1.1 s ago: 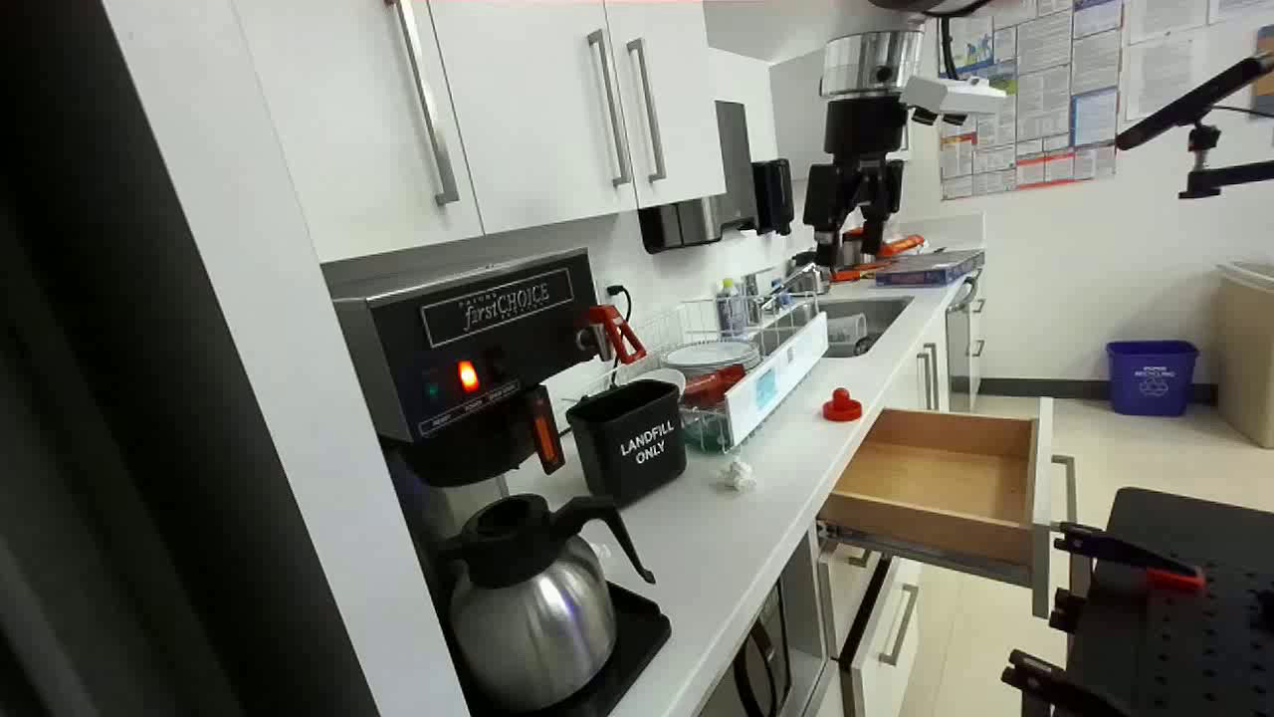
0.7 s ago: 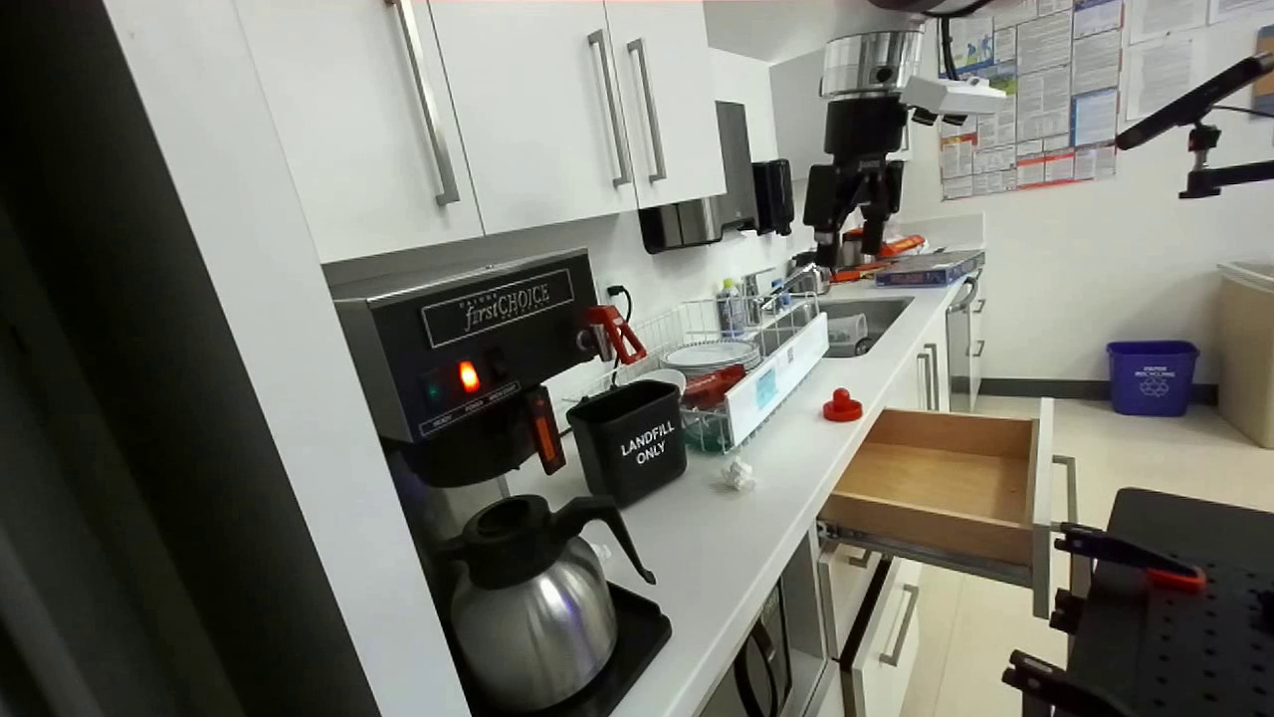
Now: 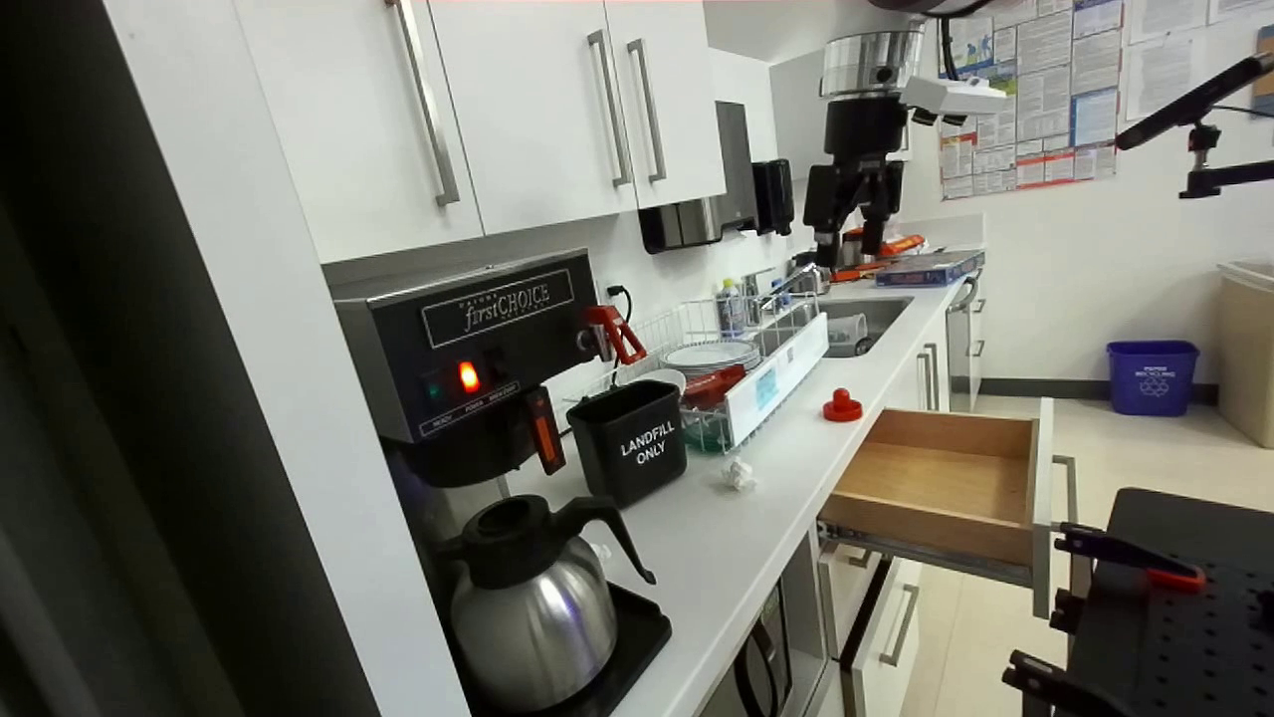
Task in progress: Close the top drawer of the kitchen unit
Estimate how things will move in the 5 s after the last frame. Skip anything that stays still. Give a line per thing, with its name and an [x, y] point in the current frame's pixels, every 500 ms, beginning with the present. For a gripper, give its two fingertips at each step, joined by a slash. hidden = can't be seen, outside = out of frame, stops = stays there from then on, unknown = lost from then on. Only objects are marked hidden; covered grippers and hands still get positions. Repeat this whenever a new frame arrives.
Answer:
gripper: [866, 254]/[827, 265] [866, 254]/[827, 265] [875, 252]/[834, 263] [967, 257]/[915, 262] [1047, 304]/[987, 311] [1070, 334]/[1008, 343] [1098, 354]/[1029, 358] [1142, 422]/[1101, 413] [1124, 447]/[1124, 447] [1123, 454]/[1123, 453] [1109, 481]/[1108, 481]

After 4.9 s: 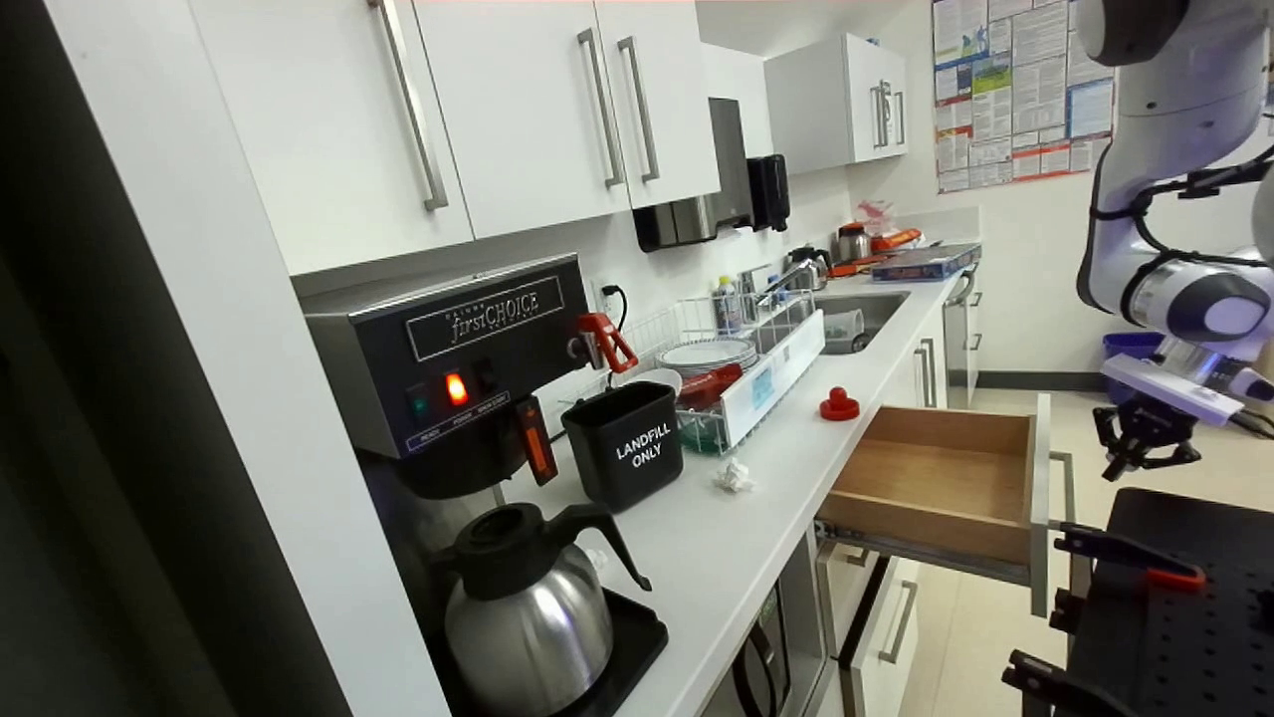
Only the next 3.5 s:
wooden drawer with white front: [940, 490] [916, 487] [891, 483] [842, 476] [786, 467] [766, 464] stops
gripper: [1113, 478]/[1112, 478] [1065, 485]/[1065, 485] [1021, 472]/[1021, 471] [949, 457]/[949, 457] [884, 455]/[884, 454] [867, 458]/[867, 458] [917, 443]/[917, 443] [957, 420]/[956, 419]

